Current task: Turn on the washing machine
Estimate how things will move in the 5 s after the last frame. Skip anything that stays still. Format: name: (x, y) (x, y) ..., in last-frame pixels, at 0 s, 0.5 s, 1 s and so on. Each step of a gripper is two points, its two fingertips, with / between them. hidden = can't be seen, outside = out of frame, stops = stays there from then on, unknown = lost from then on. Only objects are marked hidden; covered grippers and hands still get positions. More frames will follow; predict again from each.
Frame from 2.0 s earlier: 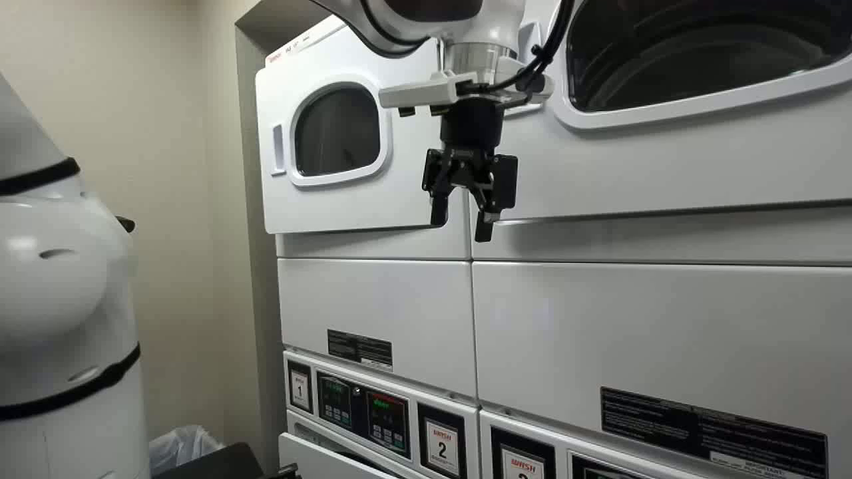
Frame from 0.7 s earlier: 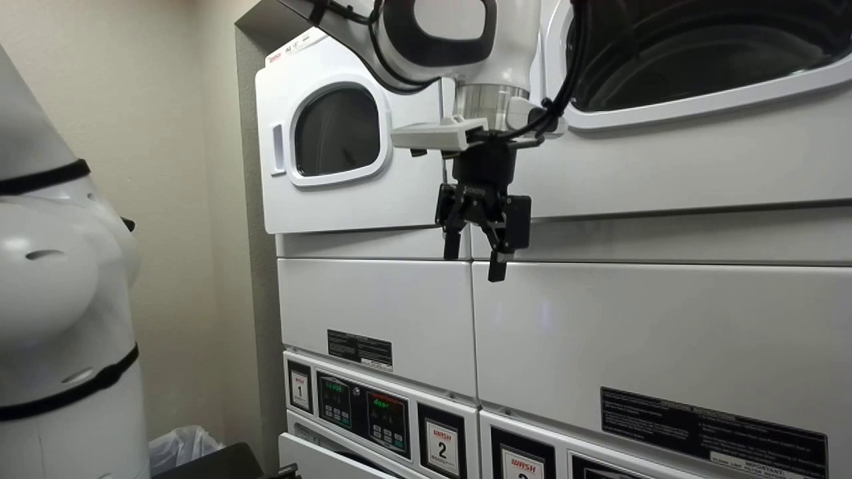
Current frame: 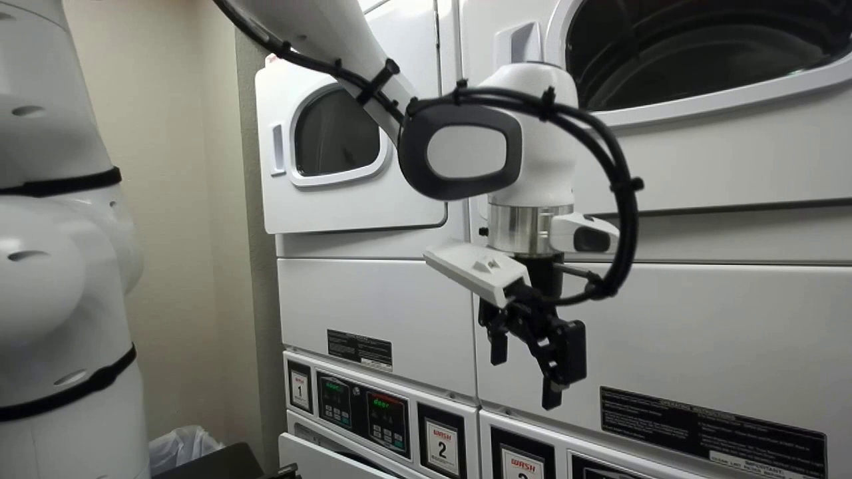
gripper: (552, 404)/(501, 365) (577, 470)/(515, 427) outside outside outside outside outside outside outside outside outside

